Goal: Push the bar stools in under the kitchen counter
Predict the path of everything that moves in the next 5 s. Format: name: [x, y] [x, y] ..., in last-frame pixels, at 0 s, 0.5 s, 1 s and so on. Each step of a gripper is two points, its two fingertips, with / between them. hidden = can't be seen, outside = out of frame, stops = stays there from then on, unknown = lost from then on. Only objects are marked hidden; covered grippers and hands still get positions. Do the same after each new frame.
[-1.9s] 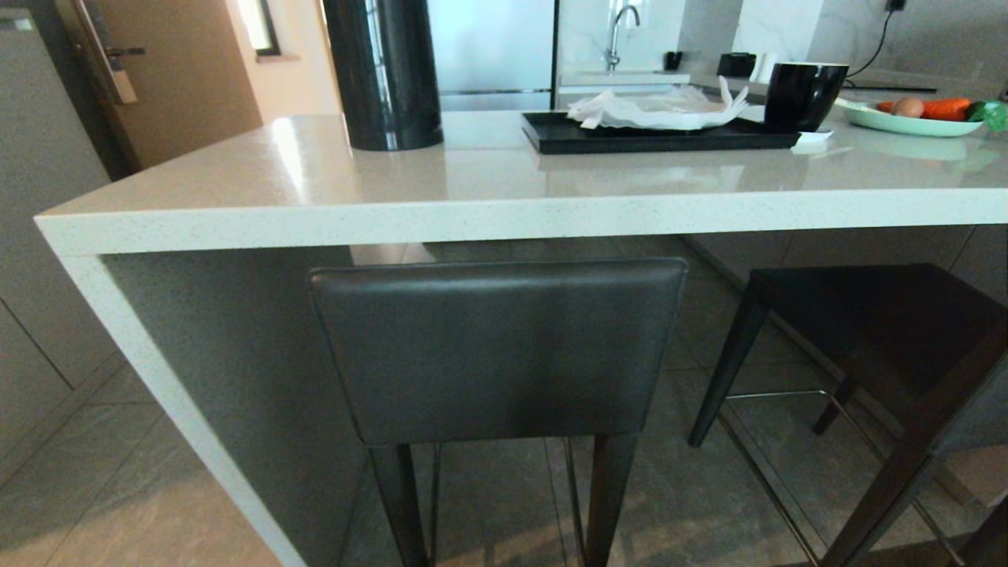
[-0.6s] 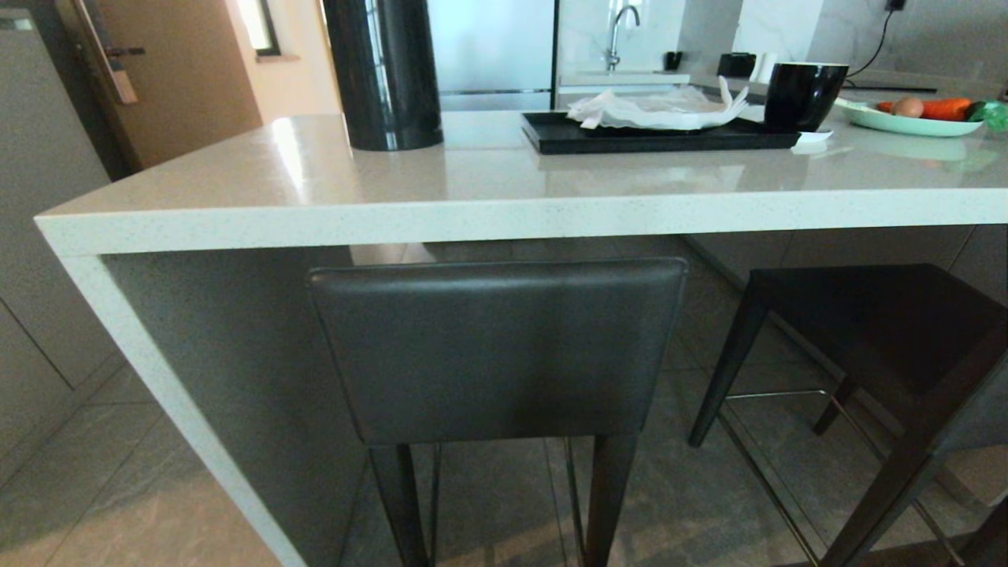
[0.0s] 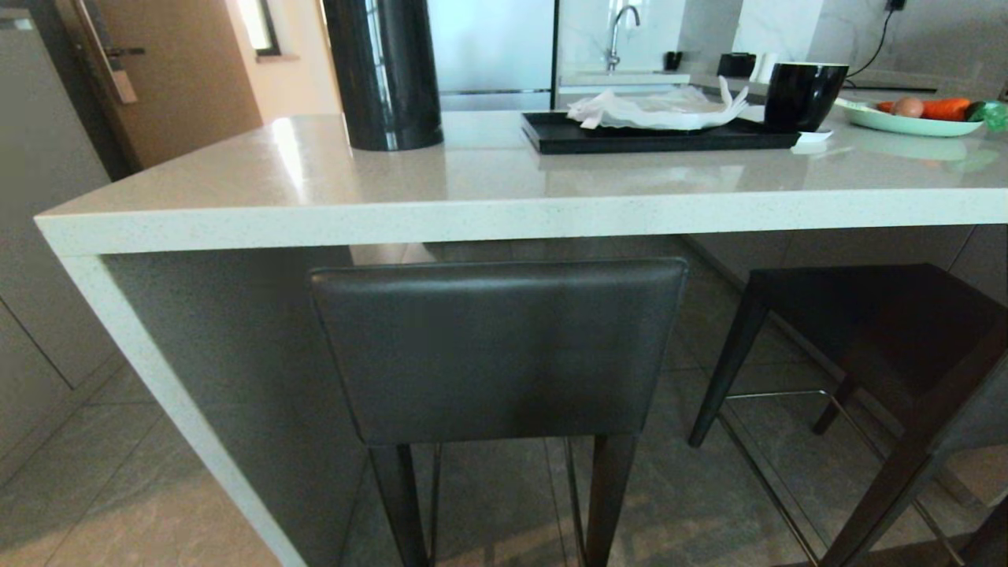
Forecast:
dark leather bar stool: [498, 400] [498, 400] [498, 400] [490, 401] [446, 404] [435, 420] [433, 430] stops
robot's left gripper: outside outside outside outside outside outside outside outside [123, 449]/[126, 449] [197, 406]/[200, 406] [202, 405]/[205, 405]
robot's right gripper: outside outside outside outside outside outside outside outside [929, 453]/[931, 452] [763, 402]/[764, 401] [659, 337]/[661, 336]

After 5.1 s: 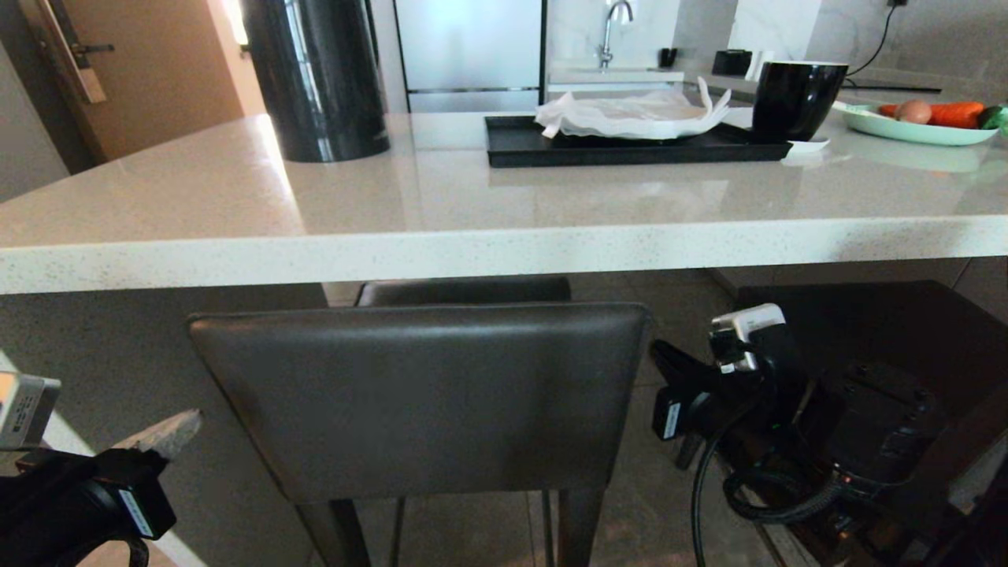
robot's left gripper: [202, 404]/[205, 404] [200, 408]/[203, 409] [169, 415]/[188, 417] [155, 394]/[207, 406] [191, 404]/[197, 459] [139, 383]/[140, 437] [212, 373]/[199, 437] [249, 349]/[231, 412] [277, 372]/[254, 436] [282, 374]/[261, 445] [287, 382]/[266, 450]
robot's right gripper: [654, 335]/[655, 334] [643, 339]/[644, 339] [676, 363]/[690, 359] [660, 362]/[709, 346] [650, 386]/[697, 354] [647, 392]/[673, 341] [625, 394]/[645, 339] [595, 396]/[617, 338] [562, 424]/[579, 356] [554, 425]/[572, 357] [553, 427]/[571, 360]

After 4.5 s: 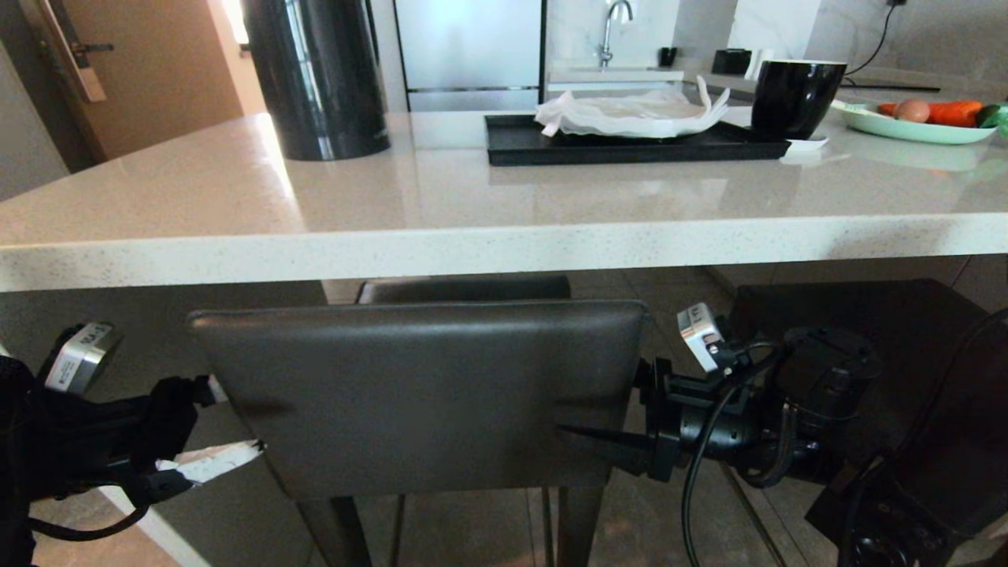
robot's left gripper: [283, 376]/[262, 447] [288, 382]/[267, 451] [293, 384]/[271, 455] [292, 384]/[270, 457] [289, 382]/[266, 459] [289, 384]/[265, 463] [290, 383]/[265, 463] [291, 380]/[266, 460] [211, 380]/[204, 438] [119, 379]/[143, 416] [133, 307]/[211, 306]
robot's right gripper: [554, 425]/[572, 357] [552, 427]/[570, 360] [551, 430]/[569, 364] [550, 428]/[568, 361] [550, 434]/[567, 364] [551, 438]/[568, 366] [551, 438]/[568, 365] [556, 428]/[575, 359] [639, 404]/[655, 350] [705, 313]/[757, 293] [806, 235]/[907, 238]

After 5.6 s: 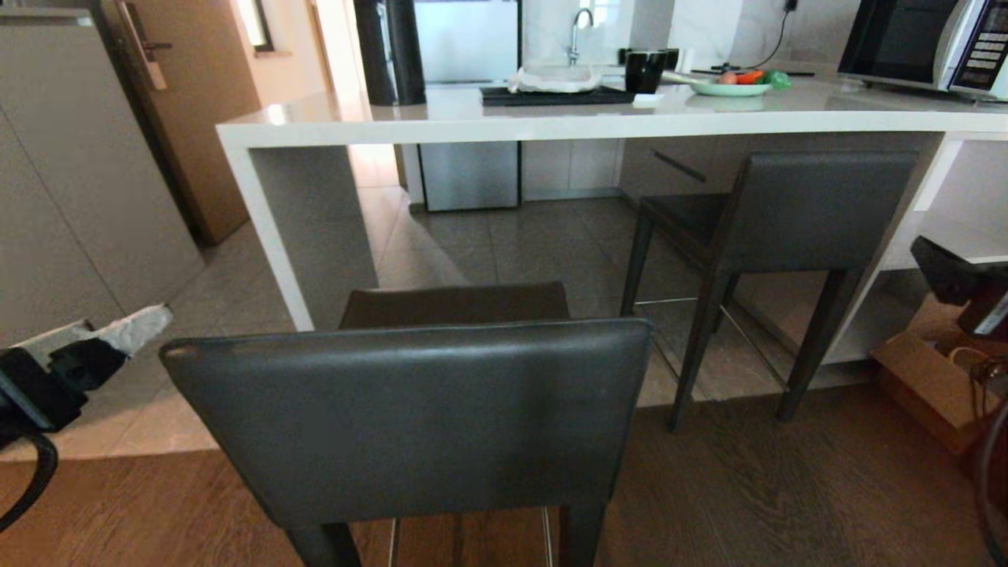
robot's left gripper: [95, 311]/[174, 298] [3, 382]/[65, 410] outside outside outside outside outside outside outside stops
robot's right gripper: [911, 234]/outside outside outside outside outside outside outside outside outside stops

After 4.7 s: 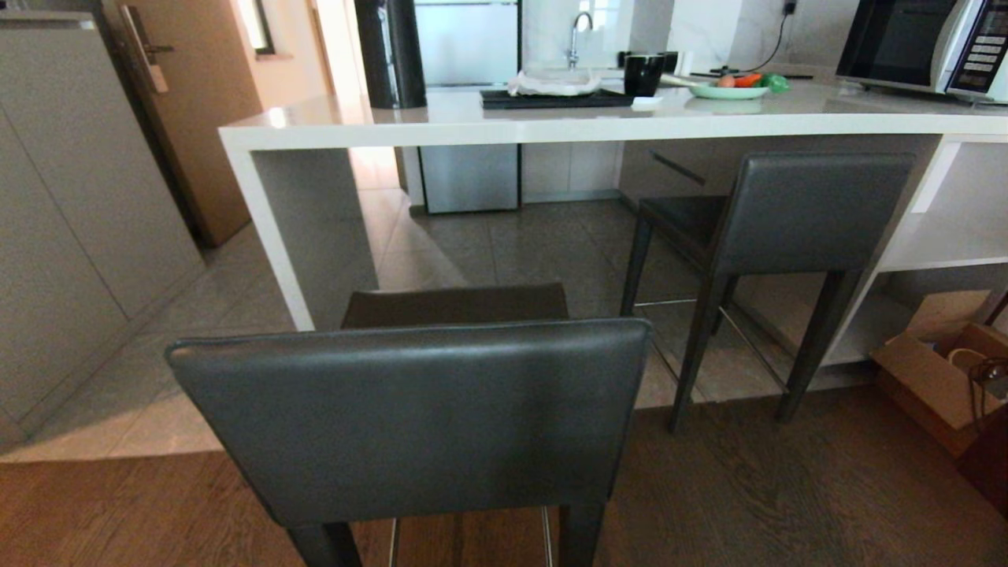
dark leather bar stool: [424, 444] [419, 444] [355, 443] [287, 443] [228, 441] [192, 439] [164, 437] [154, 449] [152, 461] [154, 470] [138, 471]

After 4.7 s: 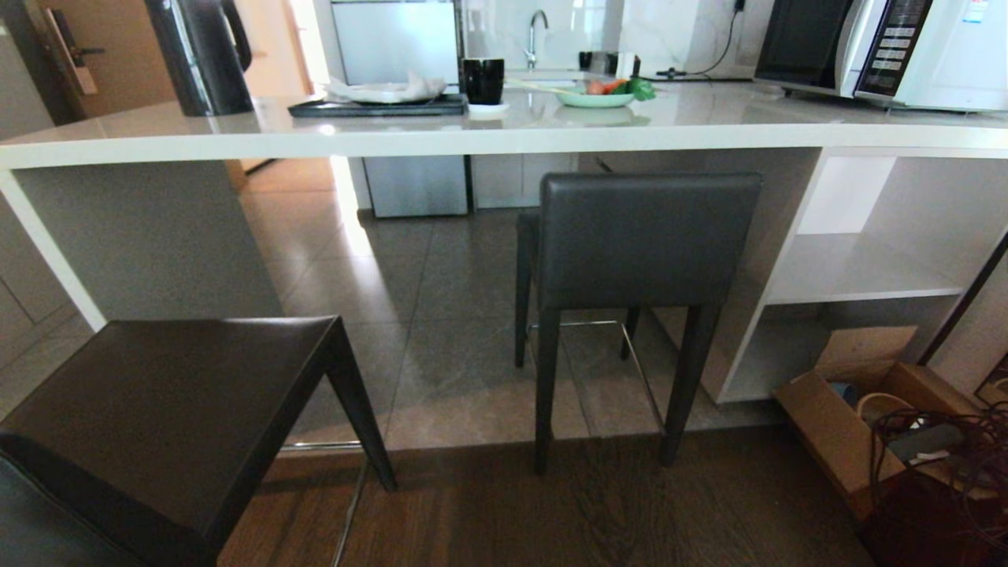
dark leather bar stool: [154, 472] [129, 470] [104, 467] [80, 465] [72, 476] [68, 490] [61, 512] [42, 538] [28, 550] [18, 554] [14, 556]

